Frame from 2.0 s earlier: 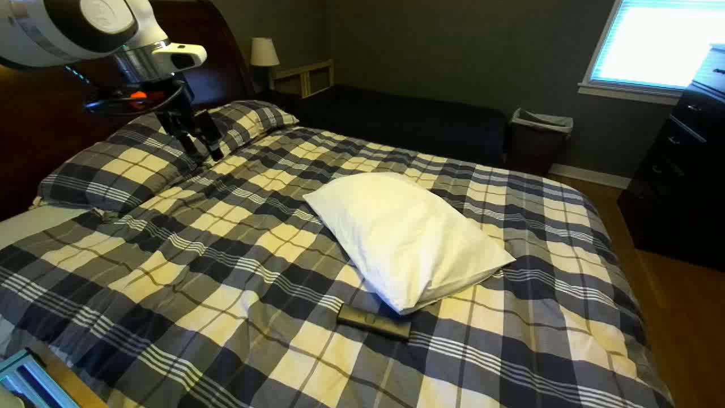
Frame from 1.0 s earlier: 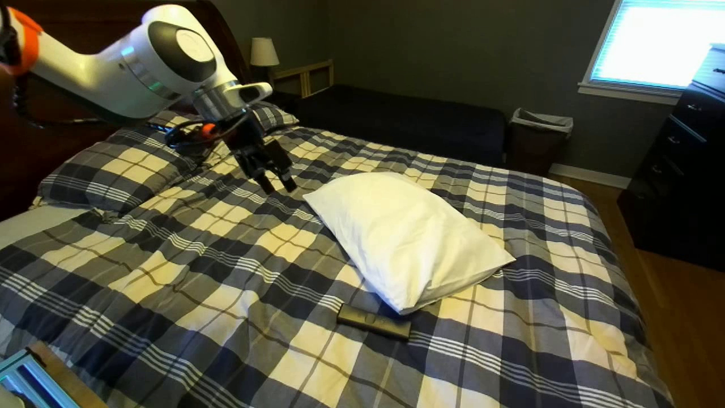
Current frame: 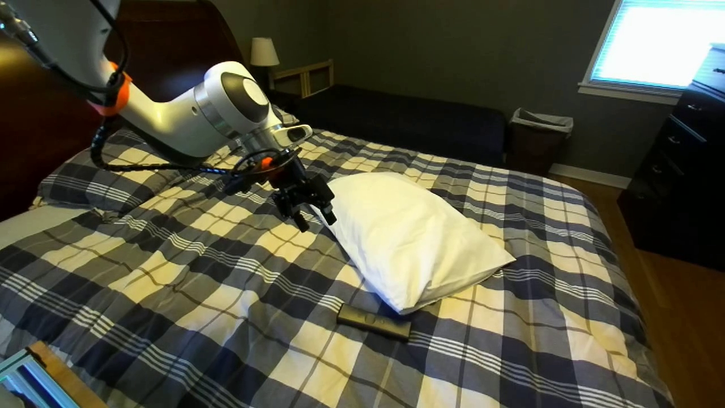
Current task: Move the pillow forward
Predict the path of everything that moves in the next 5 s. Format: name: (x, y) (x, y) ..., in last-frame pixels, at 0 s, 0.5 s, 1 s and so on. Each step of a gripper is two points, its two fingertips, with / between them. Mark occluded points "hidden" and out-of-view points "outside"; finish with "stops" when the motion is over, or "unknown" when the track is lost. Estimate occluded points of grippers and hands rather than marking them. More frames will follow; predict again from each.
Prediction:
white pillow: (404, 236) (404, 236) (404, 236) (404, 236) (404, 236) (404, 236) (404, 236) (406, 237) (413, 237) (419, 238) (425, 240)
gripper: (334, 222)/(308, 229) (363, 229)/(333, 243) (376, 247)/(346, 261) (392, 270)/(362, 282) (401, 273)/(371, 283) (398, 276)/(370, 284) (396, 278)/(372, 284) (390, 280)/(382, 282) (395, 271)/(393, 272) (406, 262)/(404, 263) (421, 277)/(418, 278)

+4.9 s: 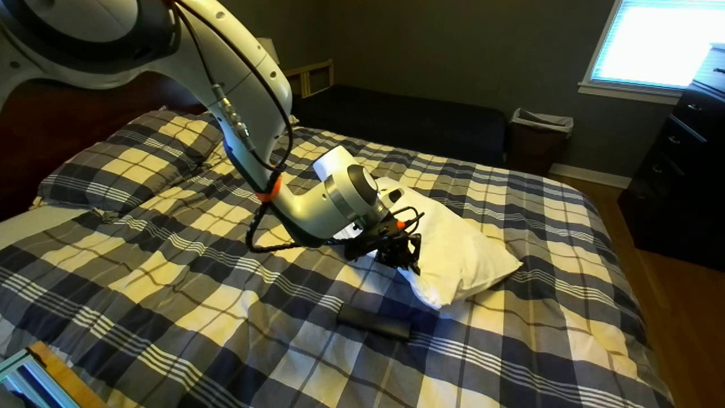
white pillow: (424, 239) (427, 244) (427, 244) (428, 245) (430, 247) (432, 254) (436, 271) (440, 289) (437, 301) (433, 312) (430, 323)
gripper: (418, 272)/(416, 273) (420, 277)/(417, 278) (421, 274)/(419, 275) (432, 264)/(431, 266) (439, 268)/(438, 270) (438, 279)/(436, 281) (450, 304)/(448, 306) (461, 337)/(458, 340) (458, 350)/(455, 353) (454, 365)/(451, 367) (447, 380)/(444, 383)

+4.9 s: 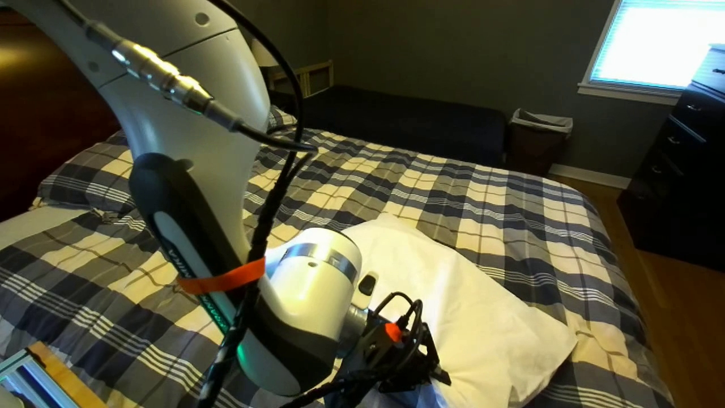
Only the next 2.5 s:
gripper: (447, 376)/(445, 379) (458, 401)/outside (475, 379)/(438, 399) (453, 344)/(407, 357) (433, 332)/(388, 340) (423, 321)/(379, 327)

